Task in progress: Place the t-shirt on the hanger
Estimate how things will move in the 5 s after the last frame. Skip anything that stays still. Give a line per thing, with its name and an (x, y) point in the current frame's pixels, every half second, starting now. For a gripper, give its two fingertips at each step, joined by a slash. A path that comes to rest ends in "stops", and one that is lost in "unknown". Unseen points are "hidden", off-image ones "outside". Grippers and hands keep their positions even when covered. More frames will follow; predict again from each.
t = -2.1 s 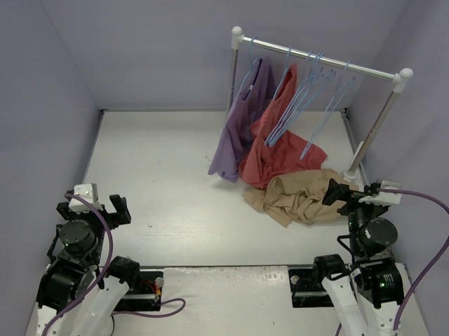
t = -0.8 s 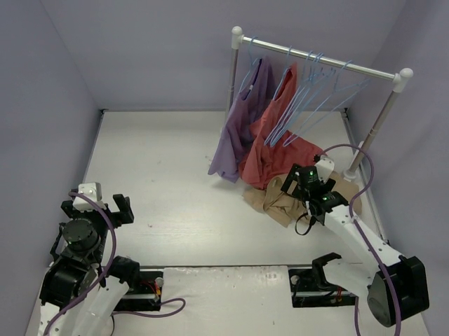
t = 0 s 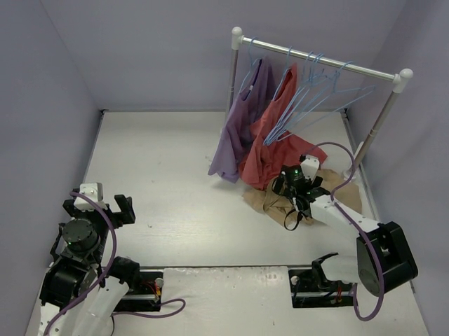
tan t-shirt: (304, 197) (304, 197) (265, 204) (224, 212) (194, 222) (196, 218) (198, 216) (199, 216) (199, 216) (197, 216) (194, 215)
robot's left gripper: (99, 198)/(129, 195) (103, 198)/(132, 196) (118, 196)/(146, 198) (108, 190)/(137, 192) (137, 203)/(161, 198) (160, 209)/(176, 201) (175, 212)/(184, 207) (176, 213)/(182, 209) (177, 214)/(182, 210) (179, 215)/(179, 215) (165, 198)/(165, 198)
robot's right gripper: (283, 186)/(304, 193) (293, 192)/(294, 192) (264, 190)/(264, 190) (207, 180)/(207, 180) (200, 193)/(207, 191) (199, 181)/(215, 177) (219, 194)/(235, 191) (221, 195)/(236, 192) (219, 195)/(234, 192) (213, 197)/(229, 192) (193, 189)/(207, 181)

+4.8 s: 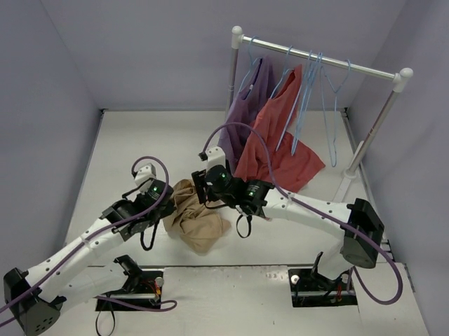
tan t-shirt: (195, 216) (193, 215) (192, 215) (189, 213) (182, 211) (181, 198) (192, 157) (194, 169) (193, 202) (192, 209) (192, 209)
robot's left gripper: (171, 204)/(171, 204) (160, 198)/(160, 198) (157, 200)/(157, 200) (157, 199)/(157, 199) (150, 192)/(150, 192) (141, 171)/(141, 171) (109, 98)/(109, 98) (156, 172)/(156, 172) (166, 204)/(166, 204) (166, 201)/(166, 201) (167, 198)/(167, 198)
robot's right gripper: (200, 190)/(215, 183) (193, 190)/(207, 183) (194, 186)/(208, 180) (192, 179)/(206, 174) (198, 174)/(208, 171) (203, 154)/(203, 154) (216, 71)/(216, 71) (217, 165)/(217, 165) (221, 196)/(221, 196) (217, 179)/(233, 173) (291, 128)/(308, 130)

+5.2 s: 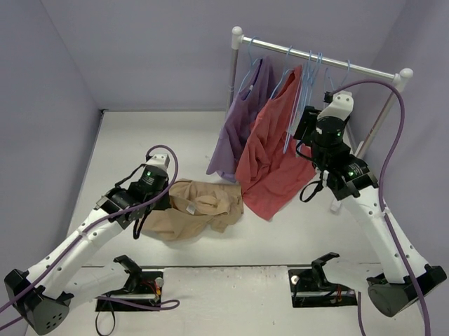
blue wire hanger: (332, 109) (332, 109) (332, 109) (332, 109) (344, 106) (331, 139) (318, 161) (336, 132) (300, 146) (264, 168) (244, 178)
robot's left gripper: (168, 198)/(168, 198) (169, 199)/(169, 199) (170, 199)/(170, 199) (171, 200)/(171, 200) (171, 198)/(171, 198) (171, 198)/(171, 198) (171, 197)/(171, 197) (171, 194)/(171, 194) (163, 181)/(163, 181) (158, 169)/(158, 169) (162, 159)/(162, 159)
robot's right gripper: (305, 122)/(321, 125) (335, 112)/(353, 117) (327, 118)/(338, 121) (329, 126)/(330, 126) (339, 121)/(339, 121) (326, 154)/(326, 154) (315, 175)/(315, 175) (331, 152)/(331, 152) (306, 161)/(306, 161) (279, 181)/(279, 181) (257, 192)/(257, 192)

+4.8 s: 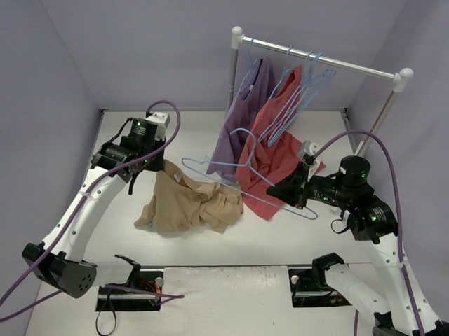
tan t-shirt: (189, 201) (189, 200) (189, 200) (188, 197) (188, 188) (187, 185) (184, 183) (187, 174) (170, 160) (165, 161) (164, 167)
blue wire hanger: (249, 178) (235, 179) (226, 177) (219, 169) (209, 161) (214, 155) (206, 152) (194, 140) (185, 124) (180, 126) (177, 137)
robot's left gripper: (160, 162)/(160, 162) (164, 158)/(164, 158) (162, 161)/(162, 161) (161, 159)/(161, 159) (167, 149)/(167, 149) (155, 142)/(155, 142) (158, 137)/(158, 137) (176, 127)/(176, 127) (182, 109)/(182, 109) (182, 124)/(183, 125) (149, 118)/(162, 128)
robot's right gripper: (266, 189)/(266, 189) (247, 192)/(247, 192) (242, 186)/(242, 186) (236, 176)/(236, 176) (226, 167)/(226, 167) (230, 160)/(230, 160) (222, 163)/(222, 163) (213, 153)/(213, 153) (208, 127)/(208, 127) (201, 139)/(201, 139) (201, 144)/(201, 144)

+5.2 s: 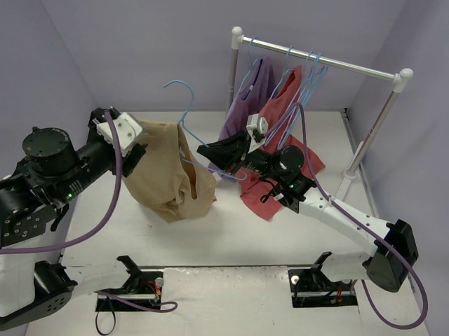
tan t-shirt: (163, 170) (160, 179) (155, 186) (152, 195) (150, 199) (148, 203) (145, 211) (153, 206) (159, 199) (159, 196) (158, 192)
blue wire hanger: (175, 142) (173, 152) (171, 160) (166, 174) (157, 171) (152, 176) (144, 188) (150, 195) (151, 184) (148, 179) (151, 171)
robot's left gripper: (137, 126)/(151, 141) (152, 125)/(165, 151) (164, 154)/(164, 154) (159, 164)/(159, 164) (144, 162)/(144, 162) (141, 167)/(141, 167) (137, 183)/(137, 183) (140, 190)/(140, 190) (138, 179)/(138, 179) (128, 174)/(128, 174) (130, 165)/(130, 165)
robot's right gripper: (199, 149)/(199, 149) (197, 158)/(197, 158) (197, 165)/(197, 165) (197, 168)/(199, 160) (199, 165)/(217, 152) (178, 201)/(196, 192) (197, 181)/(197, 181) (216, 166)/(216, 166) (218, 155)/(218, 155) (220, 153)/(220, 153) (211, 148)/(211, 148)

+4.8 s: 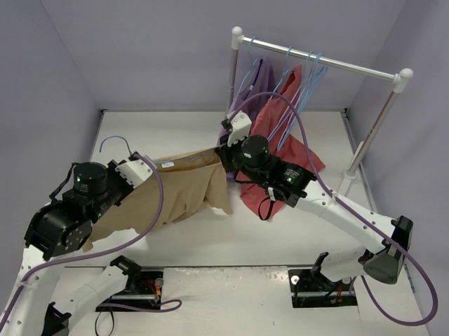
tan t-shirt: (159, 194) (158, 190) (158, 196) (160, 202) (162, 202) (166, 203) (172, 201) (177, 202) (181, 204) (182, 204) (184, 206)
blue wire hanger: (148, 176) (154, 165) (155, 176) (160, 184) (167, 182) (166, 183) (171, 182) (173, 186) (177, 188) (181, 188) (185, 188)
robot's left gripper: (127, 173)/(127, 173) (145, 158)/(145, 158) (147, 180)/(147, 180) (152, 183)/(152, 183) (163, 178)/(163, 178) (165, 183)/(165, 183) (167, 180)/(167, 180) (170, 185)/(170, 185) (171, 187)/(171, 187) (176, 183)/(176, 183) (179, 184)/(179, 184)
robot's right gripper: (218, 149)/(218, 149) (192, 152)/(192, 152) (205, 151)/(205, 151) (215, 146)/(215, 146) (193, 155)/(193, 155) (188, 165)/(188, 165) (194, 168)/(194, 168) (185, 177)/(195, 164) (213, 155)/(223, 138) (204, 176)/(206, 162) (205, 178)/(206, 174)

